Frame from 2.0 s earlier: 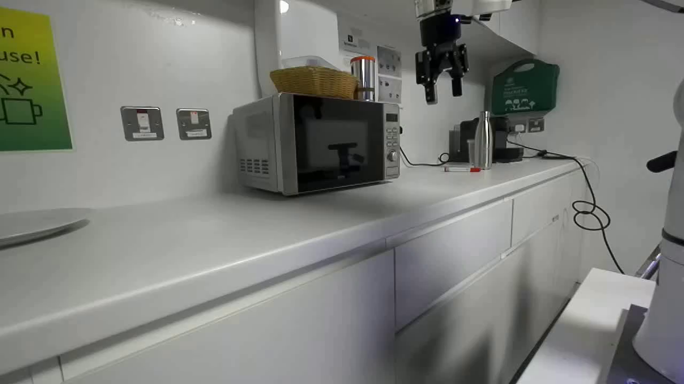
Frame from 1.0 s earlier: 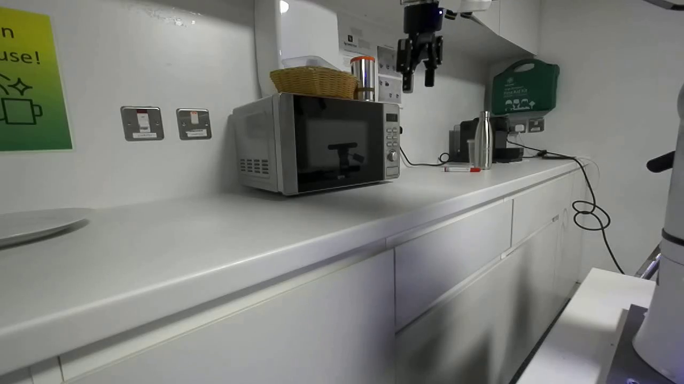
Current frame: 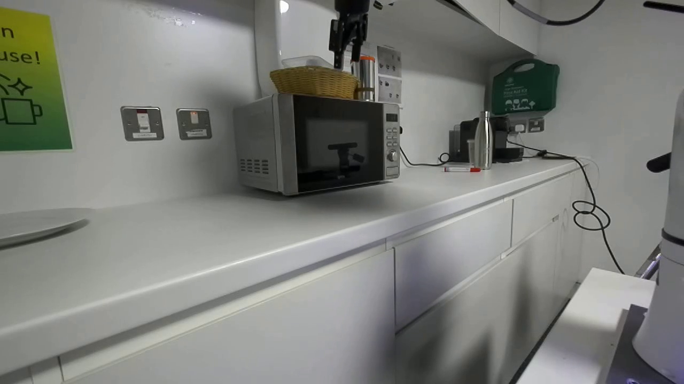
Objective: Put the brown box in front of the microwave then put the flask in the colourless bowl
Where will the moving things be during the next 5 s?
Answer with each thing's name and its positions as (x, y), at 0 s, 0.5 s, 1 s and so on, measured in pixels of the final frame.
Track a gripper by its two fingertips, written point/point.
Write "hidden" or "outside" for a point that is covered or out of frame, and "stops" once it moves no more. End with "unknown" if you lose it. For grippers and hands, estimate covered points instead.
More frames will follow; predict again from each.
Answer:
gripper: (355, 61)/(339, 70) (336, 51)/(320, 59) (323, 61)/(308, 69) (317, 67)/(303, 75) (308, 67)/(297, 77) (307, 67)/(298, 78) (304, 65)/(295, 76) (306, 72)/(298, 84) (306, 82)/(300, 91) (307, 83)/(305, 86) (307, 83)/(306, 84)

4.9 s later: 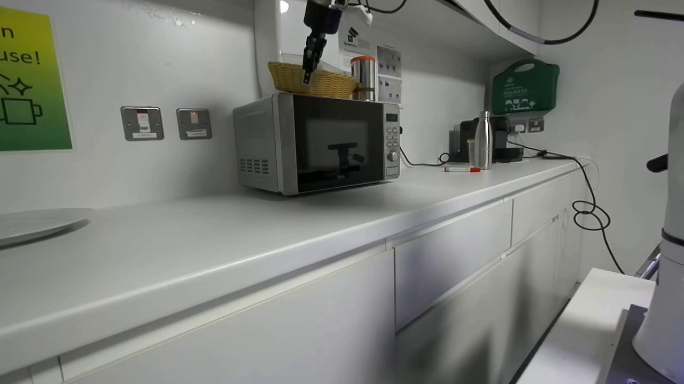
brown wicker basket: (313, 81) (314, 80) (316, 77) (320, 77) (324, 77) (354, 76) (382, 86) (405, 110) (421, 125) (432, 134) (423, 143)
clear plastic bowl: (311, 67) (312, 66) (313, 63) (317, 62) (321, 61) (351, 60) (378, 70) (400, 95) (415, 113) (427, 123) (418, 131)
gripper: (307, 83)/(306, 84) (308, 80)/(307, 82) (310, 75)/(310, 77) (310, 71)/(309, 73) (320, 72)/(319, 73) (350, 64)/(349, 66) (379, 75)/(379, 77) (395, 104)/(395, 106) (407, 124)/(406, 126) (412, 133)/(410, 135) (396, 139)/(394, 142)

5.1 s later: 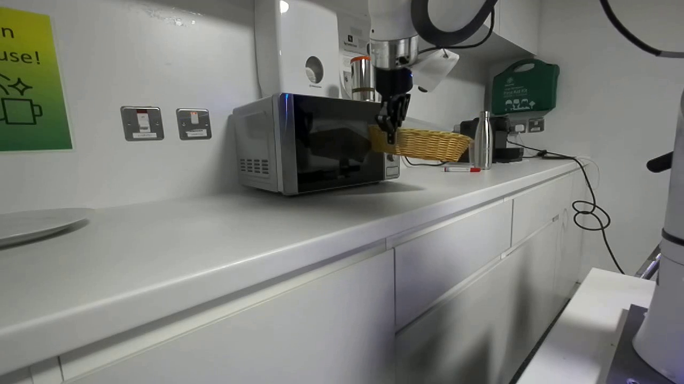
brown wicker basket: (421, 144) (413, 169) (404, 177) (397, 179) (391, 179) stops
clear plastic bowl: (417, 132) (410, 158) (401, 166) (393, 167) (387, 167) stops
gripper: (393, 142)/(391, 144) (386, 169)/(384, 171) (374, 176)/(372, 179) (367, 180)/(366, 182) (372, 175)/(372, 177) (375, 165)/(372, 176) (386, 149)/(381, 166) (397, 111)/(387, 125) (384, 67)/(364, 78) (382, 63)/(355, 74) (389, 65)/(360, 76)

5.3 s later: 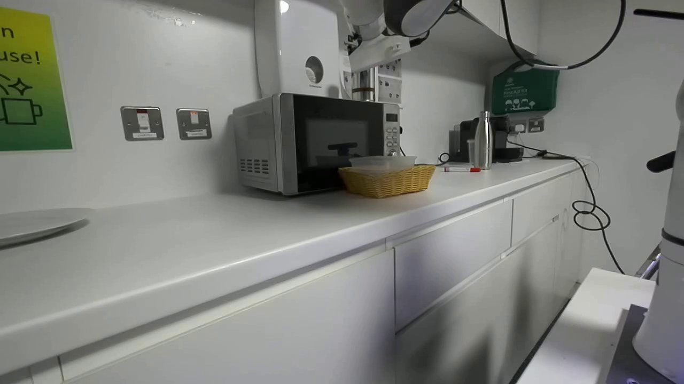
steel flask with orange lid: (363, 79) (363, 79) (363, 79) (363, 79) (364, 79) (365, 79) (366, 79) (366, 78) (367, 76) (375, 70) (388, 71)
gripper: (395, 61)/(365, 70) (391, 62)/(361, 71) (377, 68)/(349, 77) (375, 73)/(348, 82) (378, 73)/(352, 82) (378, 74)/(353, 82) (377, 75)/(356, 82) (377, 75)/(356, 82) (377, 69)/(357, 76) (383, 59)/(361, 69) (398, 59)/(375, 71)

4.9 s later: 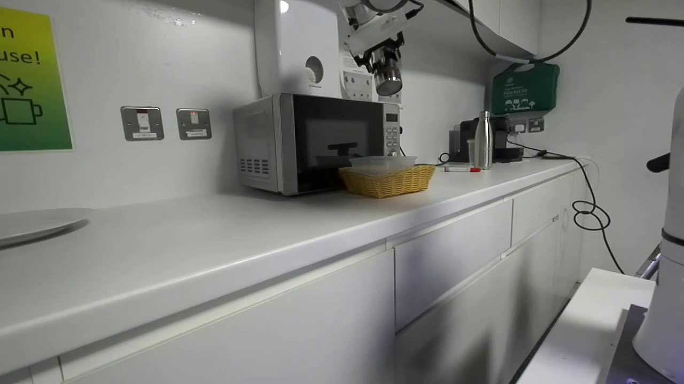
steel flask with orange lid: (386, 70) (402, 75) (409, 84) (399, 96) (388, 113) (385, 127) stops
gripper: (396, 59)/(373, 71) (413, 61)/(388, 73) (424, 74)/(399, 89) (409, 80)/(383, 93) (395, 105)/(371, 116) (390, 117)/(369, 131) (391, 115)/(369, 128) (393, 113)/(369, 124) (396, 114)/(373, 125) stops

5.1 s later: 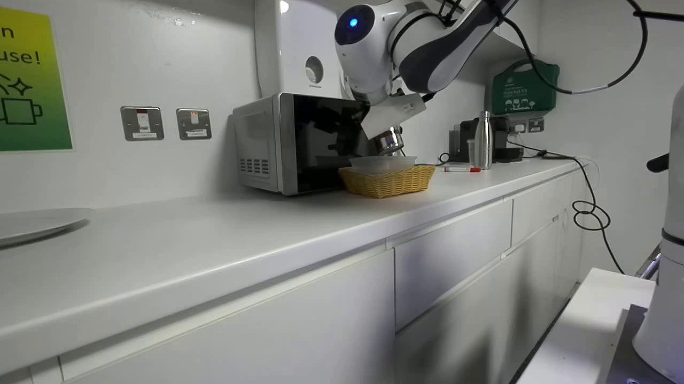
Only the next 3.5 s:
steel flask with orange lid: (386, 129) (387, 133) (388, 137) (388, 142) (387, 147) stops
gripper: (393, 119)/(370, 131) (393, 123)/(370, 135) (393, 126)/(370, 139) (393, 126)/(370, 139) (395, 124)/(367, 139) (396, 125)/(368, 140) (396, 106)/(365, 118) (410, 100)/(381, 108)

